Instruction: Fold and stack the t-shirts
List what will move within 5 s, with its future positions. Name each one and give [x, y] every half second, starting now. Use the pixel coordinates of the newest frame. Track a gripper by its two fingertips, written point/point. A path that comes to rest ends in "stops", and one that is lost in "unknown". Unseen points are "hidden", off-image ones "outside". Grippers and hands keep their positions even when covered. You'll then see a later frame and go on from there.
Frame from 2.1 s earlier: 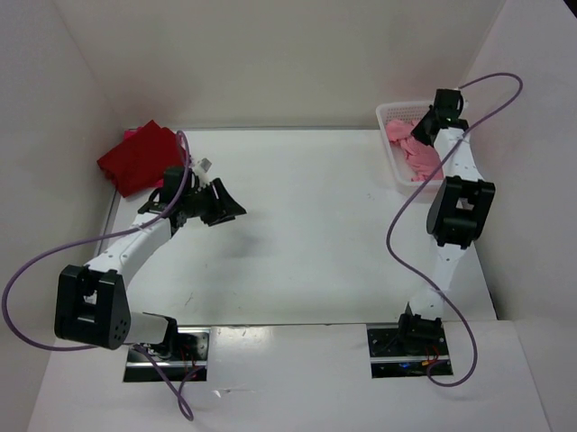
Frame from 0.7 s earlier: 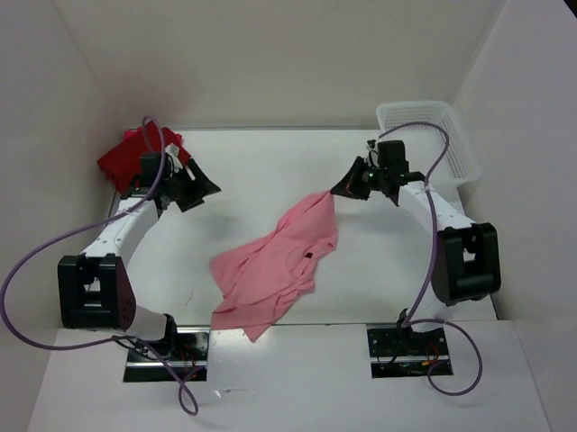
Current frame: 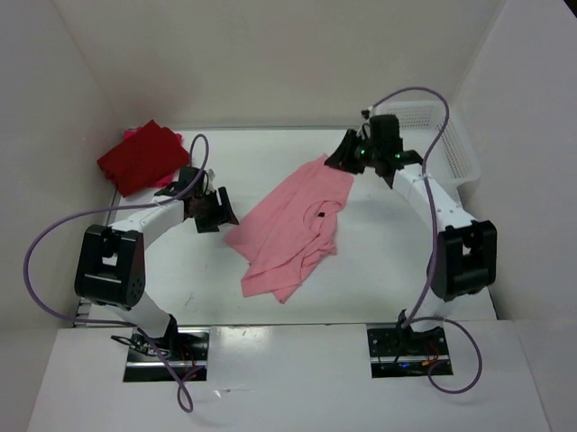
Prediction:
pink t-shirt: [291, 227] [291, 227] [291, 227] [291, 227] [291, 227] [291, 227] [287, 226] [275, 224] [264, 222] [270, 222] [287, 217]
robot's left gripper: [220, 230]/[238, 223] [235, 243]/[246, 238] [240, 240]/[244, 239] [241, 239]/[241, 239] [240, 236]/[240, 236] [240, 236]/[240, 236] [239, 236]/[240, 236] [208, 204]/[208, 204] [176, 162]/[194, 150] [194, 237]/[208, 230] [212, 195]/[217, 192]
robot's right gripper: [325, 163]/[328, 165] [265, 265]/[271, 265] [281, 261]/[294, 264] [284, 253]/[288, 254] [284, 250]/[290, 252] [282, 262]/[290, 265] [279, 257]/[281, 258] [307, 239]/[307, 239] [353, 241]/[353, 241] [368, 236]/[368, 236] [379, 229]/[379, 229]

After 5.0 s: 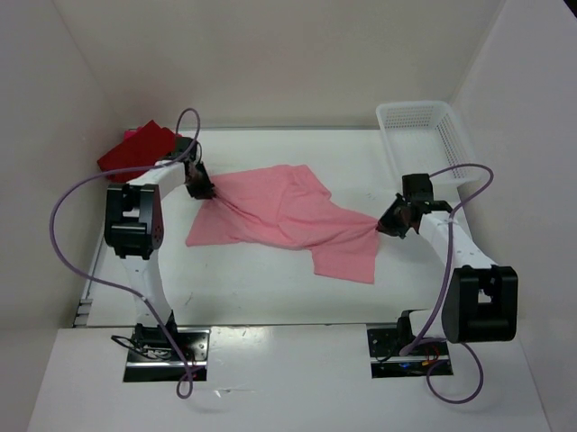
pink t-shirt: [287, 217] [286, 216] [285, 215] [285, 214] [282, 214] [276, 212] [276, 212] [276, 212] [276, 210] [295, 156] [293, 126]
robot's left gripper: [211, 197]/[214, 196] [191, 215]/[198, 210] [188, 249]/[196, 238] [194, 239]/[195, 236] [171, 196]/[171, 196] [179, 206]/[179, 206] [185, 205]/[185, 205] [185, 205]/[185, 205] [187, 206]/[187, 206] [160, 123]/[160, 123] [116, 52]/[116, 52]
robot's right gripper: [378, 229]/[378, 229] [375, 231]/[375, 231] [371, 231]/[371, 231] [370, 230]/[370, 230] [363, 227]/[370, 233] [345, 264]/[352, 270] [343, 283]/[349, 288] [343, 279]/[344, 280] [350, 258]/[350, 258] [420, 98]/[420, 98] [454, 34]/[454, 34]

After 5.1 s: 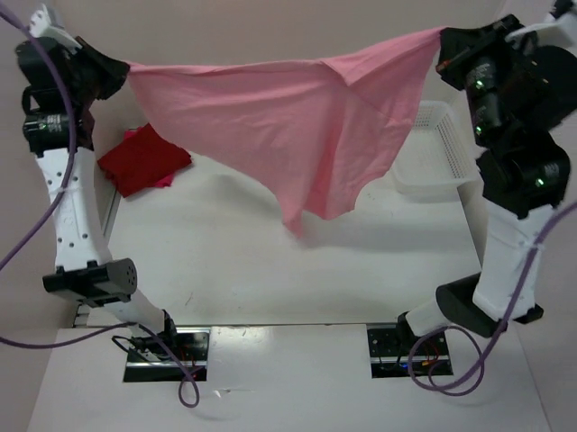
pink t-shirt: [293, 121] [273, 161] [275, 105] [275, 156] [275, 193] [276, 191] [276, 182] stops
robot's left gripper: [125, 64]/[125, 64] [149, 92]/[149, 92] [116, 50]/[116, 50] [165, 187]/[165, 187] [166, 224]/[166, 224] [171, 220]/[171, 220] [173, 202]/[173, 202] [167, 207]/[182, 196] [170, 215]/[179, 207] [179, 223]/[186, 217] [183, 220]/[183, 220]
robot's right gripper: [442, 29]/[442, 29] [349, 60]/[349, 60] [419, 2]/[419, 2] [383, 207]/[383, 207] [374, 241]/[374, 241] [374, 213]/[374, 213] [369, 182]/[369, 182] [360, 167]/[362, 168] [372, 182]/[372, 182] [364, 220]/[373, 224] [362, 219]/[365, 220]

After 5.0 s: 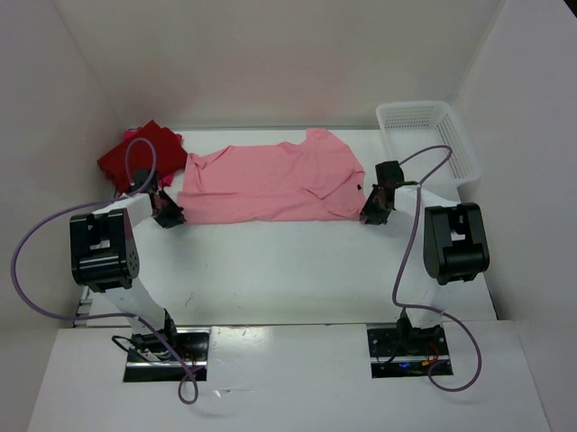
pink t-shirt: [275, 181] [275, 181] [275, 181] [275, 181] [275, 181] [275, 186] [278, 210] [285, 219] stops
robot's left gripper: [183, 221]/[183, 220] [182, 220]/[182, 220] [181, 220]/[181, 220] [181, 220]/[181, 220] [181, 222]/[181, 222] [180, 228]/[180, 228] [169, 243]/[177, 237] [169, 219]/[177, 214] [200, 204]/[207, 200] [205, 226]/[212, 222] [206, 239]/[214, 235]
robot's right gripper: [362, 219]/[365, 221] [369, 204]/[369, 204] [369, 200]/[376, 204] [365, 212]/[373, 217] [366, 215]/[371, 218] [372, 226]/[372, 226] [383, 237]/[383, 237] [385, 234]/[389, 238] [340, 230]/[343, 232] [331, 235]/[336, 238] [335, 236]/[341, 239]

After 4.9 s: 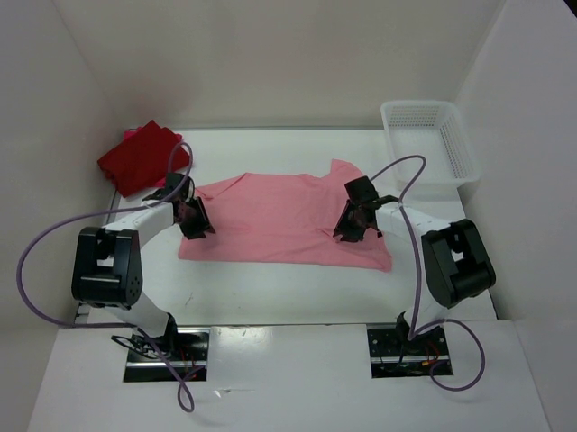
robot's left gripper: [206, 235]/[213, 231] [207, 239]/[215, 234] [197, 243]/[206, 235] [195, 246]/[205, 237] [190, 199]/[195, 194] [193, 204]/[199, 194] [197, 197]/[199, 194] [198, 189]/[198, 189] [197, 183]/[197, 183] stops
robot's right gripper: [335, 235]/[341, 238] [334, 240]/[337, 242] [330, 220]/[330, 220] [314, 196]/[320, 198] [322, 197]/[322, 197] [322, 201]/[322, 201] [322, 195]/[325, 196] [327, 164]/[336, 166] [327, 149]/[336, 150] [326, 155]/[334, 156] [327, 160]/[331, 161]

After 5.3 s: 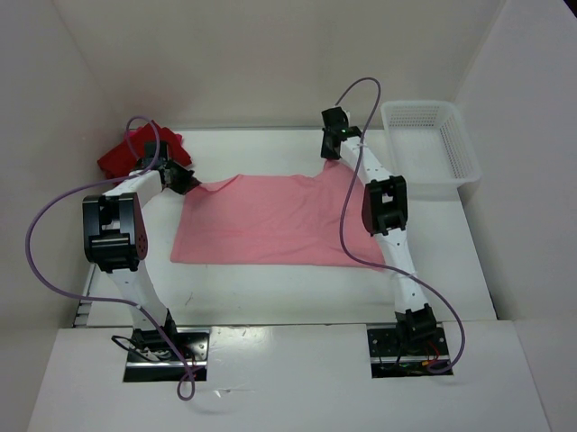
pink t-shirt: [280, 221] [280, 220] [278, 219] [275, 222] [273, 229] [275, 231] stops
robot's left gripper: [199, 183]/[199, 183] [199, 182]/[199, 182] [185, 174]/[185, 174] [184, 174]/[184, 174] [183, 178]/[183, 178] [183, 183]/[183, 183] [174, 189]/[176, 186] [173, 200]/[174, 199] [179, 207]/[183, 203] stops
robot's right gripper: [328, 158]/[328, 158] [335, 154]/[335, 154] [364, 170]/[364, 170] [368, 183]/[368, 183] [371, 215]/[371, 215] [372, 233]/[372, 233] [372, 236]/[375, 238] [351, 227]/[351, 227] stops

